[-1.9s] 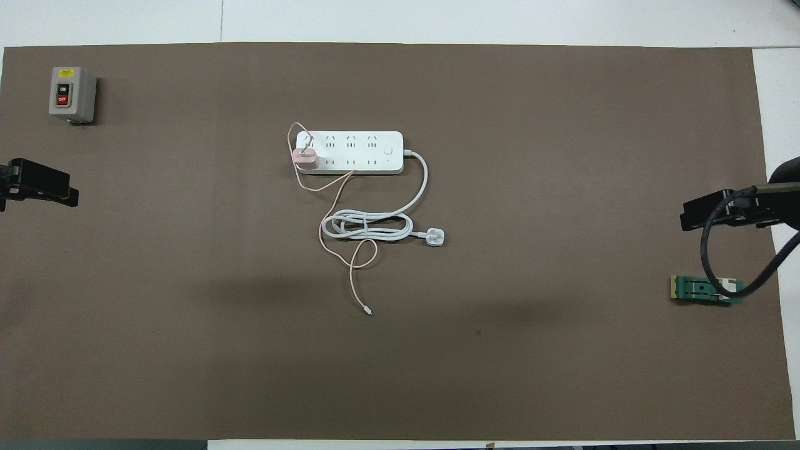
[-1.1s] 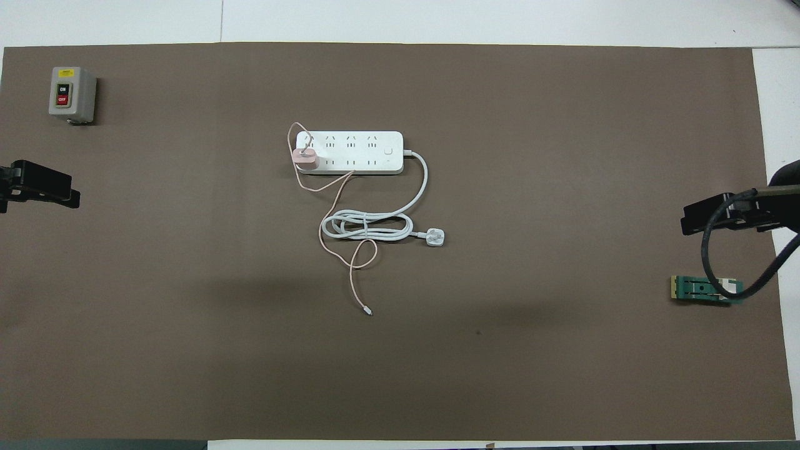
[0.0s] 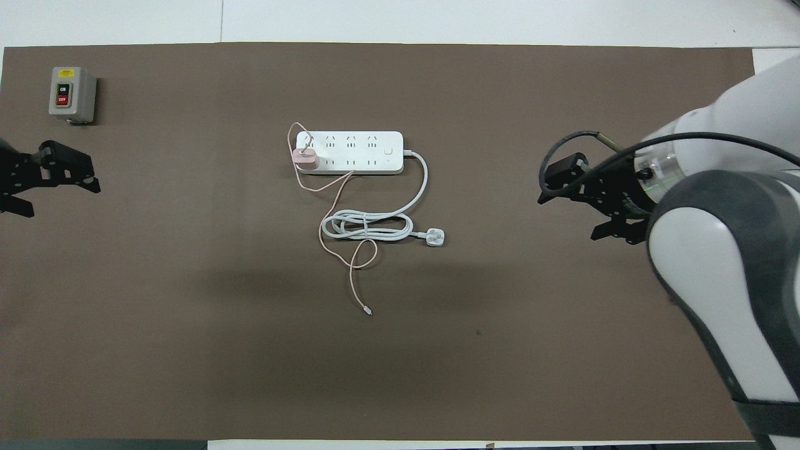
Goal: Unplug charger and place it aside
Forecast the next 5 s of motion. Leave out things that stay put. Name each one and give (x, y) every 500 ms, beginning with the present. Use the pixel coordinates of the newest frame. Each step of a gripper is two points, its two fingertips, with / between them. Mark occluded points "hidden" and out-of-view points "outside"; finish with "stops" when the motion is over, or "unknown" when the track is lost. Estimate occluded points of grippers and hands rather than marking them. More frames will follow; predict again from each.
pink charger with cable: (304, 156) (304, 156) (304, 156) (304, 156) (304, 156) (304, 156) (304, 156) (304, 156) (304, 156) (303, 156) (267, 155)
robot's left gripper: (90, 187)/(26, 210) (135, 150)/(87, 186) (180, 125)/(168, 173) (246, 123)/(243, 168) (269, 113)/(266, 156) (300, 135)/(295, 173) (300, 140)/(295, 177) (302, 141)/(298, 171) (302, 146)/(300, 165) (301, 150)/(299, 164) (281, 143)/(279, 158)
robot's right gripper: (595, 232)/(546, 200) (493, 222)/(464, 179) (422, 212)/(405, 168) (399, 195)/(390, 152) (391, 186)/(383, 145) (388, 179)/(380, 138) (391, 172)/(382, 132) stops

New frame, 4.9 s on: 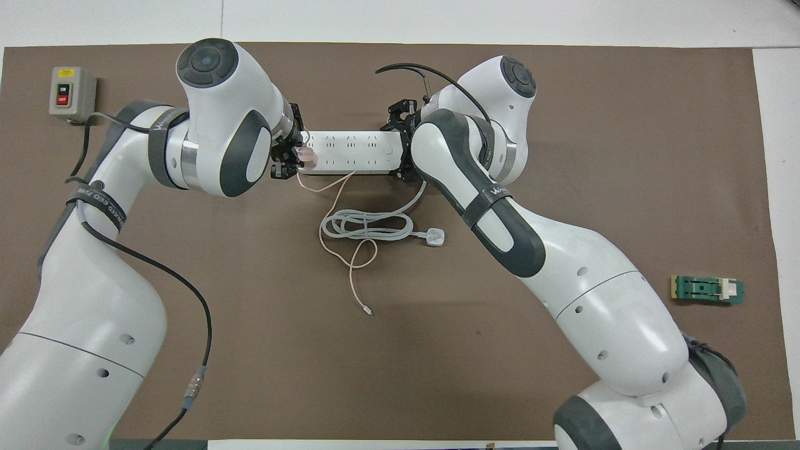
pink charger with cable: (302, 155) (169, 156) (76, 165) (64, 184) (129, 205) (136, 203) stops
robot's left gripper: (299, 148)/(297, 162) (194, 134)/(190, 151) (47, 158)/(36, 176) (50, 174)/(39, 190) (77, 177)/(56, 211) (58, 165)/(14, 209) (52, 185)/outside (62, 214)/outside (62, 217)/outside stops
robot's right gripper: (393, 172)/(384, 133) (393, 172)/(385, 133) (392, 162)/(381, 119) (441, 157)/(421, 109) (534, 150)/(496, 102) (634, 131)/(573, 112) (719, 128)/(650, 139) (751, 196)/(683, 207) (759, 193)/(690, 202) (747, 200)/(681, 208) (744, 200)/(678, 208)

